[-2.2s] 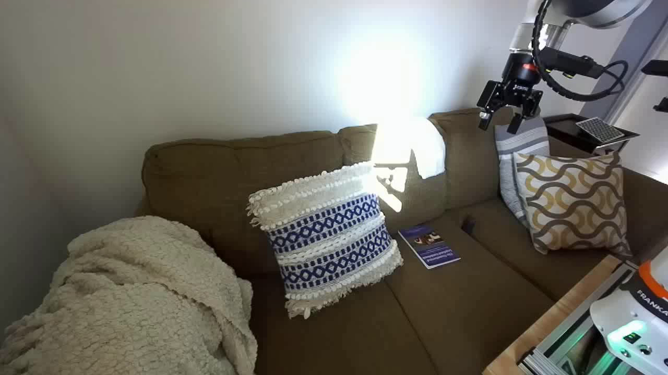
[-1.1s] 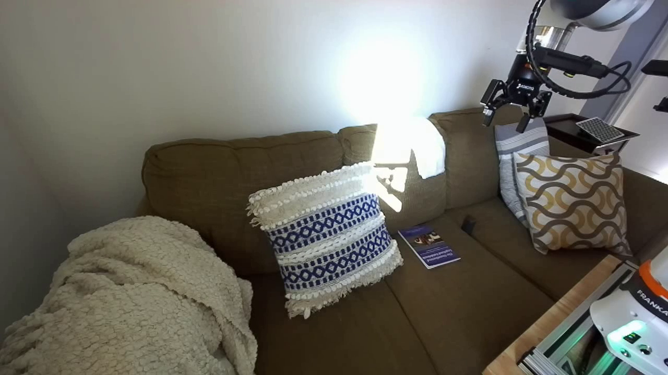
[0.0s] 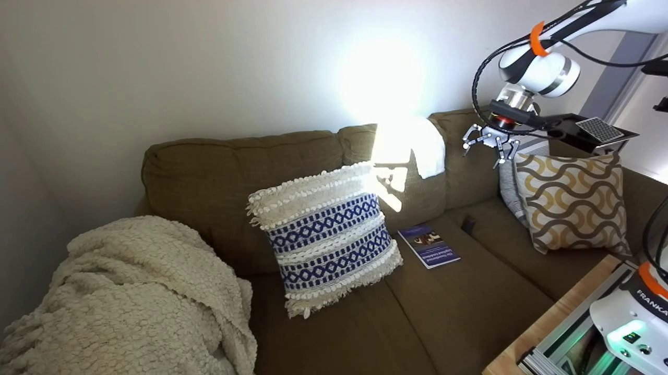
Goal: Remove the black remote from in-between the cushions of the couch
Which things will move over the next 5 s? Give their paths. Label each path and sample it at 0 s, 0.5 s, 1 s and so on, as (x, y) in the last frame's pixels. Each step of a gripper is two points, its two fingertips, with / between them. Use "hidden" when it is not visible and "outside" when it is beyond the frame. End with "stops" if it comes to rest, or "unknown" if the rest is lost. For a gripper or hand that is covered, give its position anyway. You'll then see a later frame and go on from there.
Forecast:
gripper: (493, 169)/(465, 158) (496, 170)/(469, 158) (501, 187)/(478, 176) (493, 200)/(473, 189) (495, 210)/(476, 199) (494, 212)/(476, 201) (491, 214)/(474, 204) (487, 221)/(473, 211) (486, 224)/(472, 215) (482, 225)/(469, 215) (478, 226)/(466, 216)

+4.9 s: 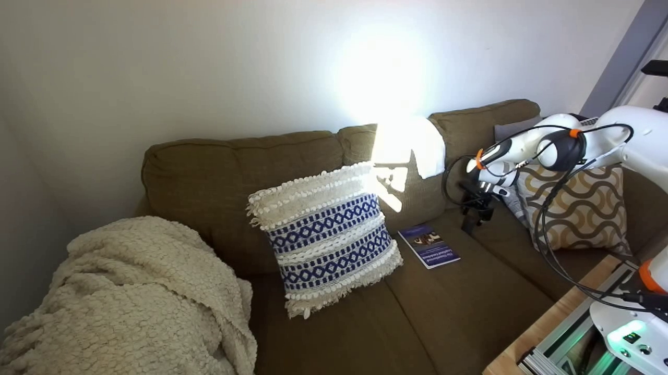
gripper: (479, 226)/(466, 216) (476, 225)/(467, 218) (479, 225)/(466, 215) (476, 226)/(468, 219) (475, 225)/(468, 219) (476, 223)/(469, 217) (477, 220)/(470, 214) (480, 212)/(473, 206) (480, 217)/(467, 207) (479, 223)/(466, 213) (480, 223)/(466, 213)

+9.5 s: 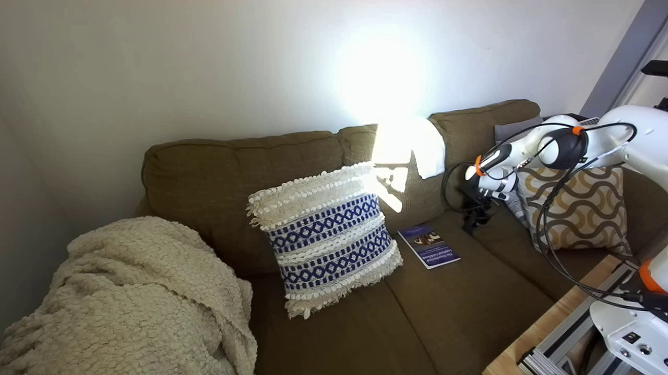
gripper: (475, 228)/(467, 222) (475, 227)/(467, 221) (475, 225)/(467, 219) (475, 224)/(467, 219) (476, 224)/(468, 218) (481, 220)/(473, 214) (476, 216)/(467, 207) (474, 218)/(471, 211) (476, 224)/(476, 217) stops

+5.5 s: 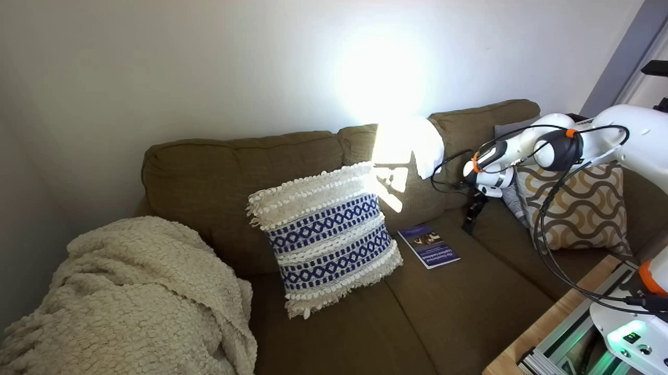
gripper: (469, 224)/(473, 221) (471, 223)/(473, 221) (471, 223)/(474, 221) (472, 221)/(475, 219) (480, 208)/(483, 206) (470, 208)/(476, 205) (468, 217)/(474, 214) (472, 219)/(479, 215) (469, 223)/(476, 218) stops

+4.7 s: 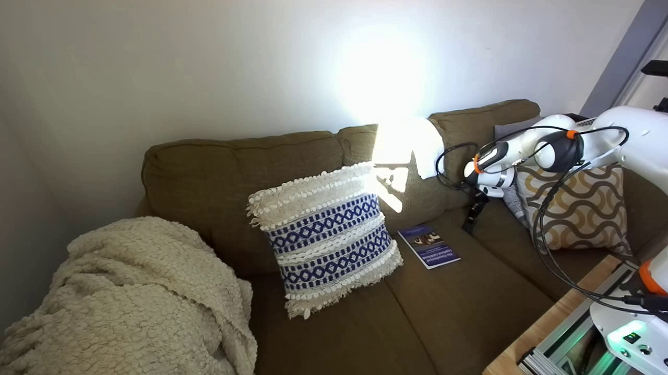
black remote: (467, 228) (466, 228) (466, 227) (465, 226) (465, 224) (465, 223) (466, 218) (458, 220) (448, 226) stops
gripper: (471, 223)/(473, 221) (469, 222)/(471, 220) (469, 222)/(470, 220) (466, 221)/(467, 219) (467, 221)/(467, 218) (468, 218)/(468, 215) (469, 212)/(469, 209) (464, 204)/(463, 201) (462, 203)/(461, 200) (466, 206)/(464, 202) (476, 204)/(471, 196)

